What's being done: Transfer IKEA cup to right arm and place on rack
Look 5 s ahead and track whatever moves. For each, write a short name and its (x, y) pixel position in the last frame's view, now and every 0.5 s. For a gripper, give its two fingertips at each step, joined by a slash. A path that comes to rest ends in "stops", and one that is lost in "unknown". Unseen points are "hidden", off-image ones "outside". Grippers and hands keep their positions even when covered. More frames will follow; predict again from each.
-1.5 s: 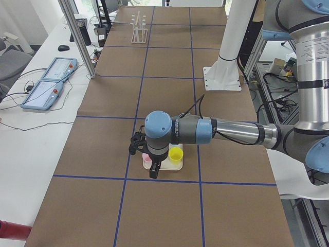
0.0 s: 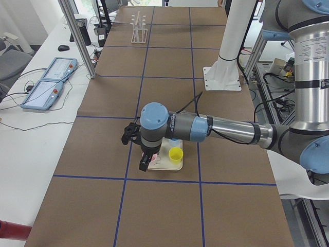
pink cup: (150, 157) (150, 157) (150, 157) (150, 157) (150, 157) (150, 157) (149, 157) (147, 154) (135, 139) (123, 124) hidden
robot's left gripper: (146, 168)/(153, 150) (136, 161)/(142, 143) (135, 160)/(142, 143) (137, 170)/(142, 154) (142, 170)/(146, 154) (145, 168)/(149, 155) (148, 162)/(148, 162) (145, 161)/(145, 161) (128, 155)/(129, 155) (118, 135)/(118, 135) (115, 103)/(115, 102)
robot's right gripper: (168, 7)/(167, 3) (166, 7)/(164, 3) (161, 9)/(160, 6) (158, 15)/(156, 12) (158, 20)/(155, 16) (158, 20)/(155, 16) (158, 21)/(155, 16) (157, 20)/(154, 16) (154, 20)/(149, 16) (150, 22)/(145, 18) (144, 26)/(139, 21)

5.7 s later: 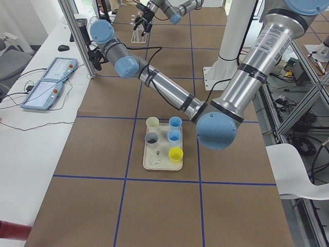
robot's left gripper: (122, 65)/(121, 65) (133, 53)/(133, 52) (141, 44)/(140, 44) (145, 43)/(144, 42) (148, 43)/(148, 43) (149, 43)/(149, 43) (149, 42)/(149, 42) (150, 42)/(149, 42) (151, 45)/(146, 37) (139, 56)/(134, 43) (131, 83)/(129, 70)
robot's right gripper: (143, 37)/(136, 31) (148, 44)/(139, 39) (153, 48)/(144, 43) (156, 49)/(146, 43) (154, 47)/(145, 41) (154, 47)/(145, 40) (152, 47)/(145, 41) (152, 46)/(145, 41) (152, 47)/(145, 42) (149, 47)/(143, 41) (146, 40)/(140, 33)

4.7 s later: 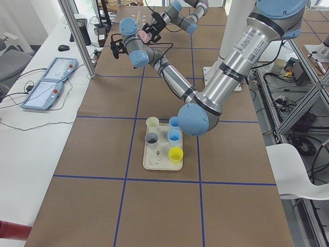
pink cup: (143, 37) (142, 29) (142, 21) (144, 15) (146, 8) (146, 7) (146, 12) (144, 14) (143, 16) (144, 18) (144, 20)
robot's left gripper: (135, 67)/(132, 53) (130, 92)/(130, 79) (129, 102)/(131, 89) (126, 106)/(129, 93) stops
robot's right gripper: (147, 45)/(142, 39) (145, 36)/(140, 30) (146, 23)/(140, 17) (148, 7)/(142, 4) (148, 0)/(143, 1) (148, 2)/(143, 5) (147, 6)/(143, 9) (145, 9)/(141, 12) (144, 10)/(140, 13) (145, 12)/(140, 16) (145, 15)/(141, 18)

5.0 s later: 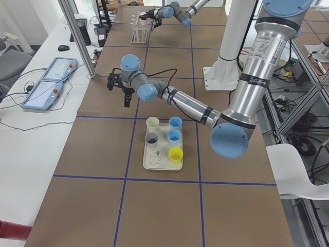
grey cup: (152, 140) (152, 140) (152, 140) (152, 140) (152, 140) (152, 140) (152, 140) (149, 136) (143, 125) (137, 113) hidden
robot's left gripper: (127, 106)/(129, 93) (127, 106)/(129, 92) (127, 106)/(130, 92) (129, 111)/(132, 97) (135, 132)/(139, 119) (143, 146)/(147, 133) (147, 149)/(149, 136) (149, 148)/(150, 143) (149, 143)/(149, 143) (137, 127)/(137, 126) (125, 91)/(125, 91)
robot's right gripper: (145, 15)/(141, 18) (146, 15)/(140, 19) (145, 14)/(139, 18) (145, 16)/(139, 16) (149, 28)/(142, 21) (152, 36)/(146, 28) (154, 38)/(147, 31) (154, 38)/(147, 31) (153, 38)/(147, 31) (150, 38)/(144, 31) (147, 39)/(140, 31)

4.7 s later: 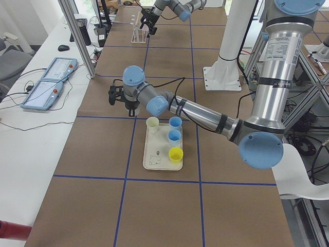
robot's left gripper: (132, 114)/(132, 113) (124, 80)/(124, 79) (131, 62)/(131, 62) (141, 52)/(141, 51) (146, 49)/(146, 49) (147, 49)/(147, 49) (147, 48)/(147, 48) (148, 48)/(147, 48) (148, 48)/(148, 47) (148, 47)/(148, 47) (149, 50)/(146, 41)
robot's right gripper: (149, 38)/(142, 30) (145, 41)/(138, 33) (145, 45)/(138, 38) (148, 52)/(140, 45) (152, 55)/(143, 48) stops

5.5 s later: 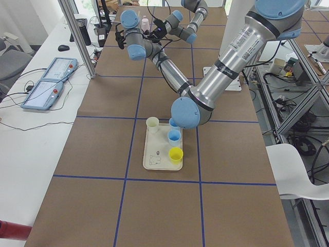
grey cup: hidden hidden (131, 23) (130, 15) (129, 8) (128, 6) (128, 7) (129, 10) (129, 12) (130, 14) (130, 15)
robot's left gripper: (142, 54)/(138, 41) (135, 72)/(133, 58) (135, 77)/(132, 64) stops
robot's right gripper: (147, 52)/(141, 45) (140, 46)/(135, 40) (135, 28)/(129, 22) (131, 11)/(124, 7) (130, 5)/(124, 5) (130, 2)/(125, 4) (128, 3)/(123, 5) (128, 5)/(123, 7) (130, 7)/(125, 10) (131, 10)/(127, 12) (132, 10)/(127, 12)

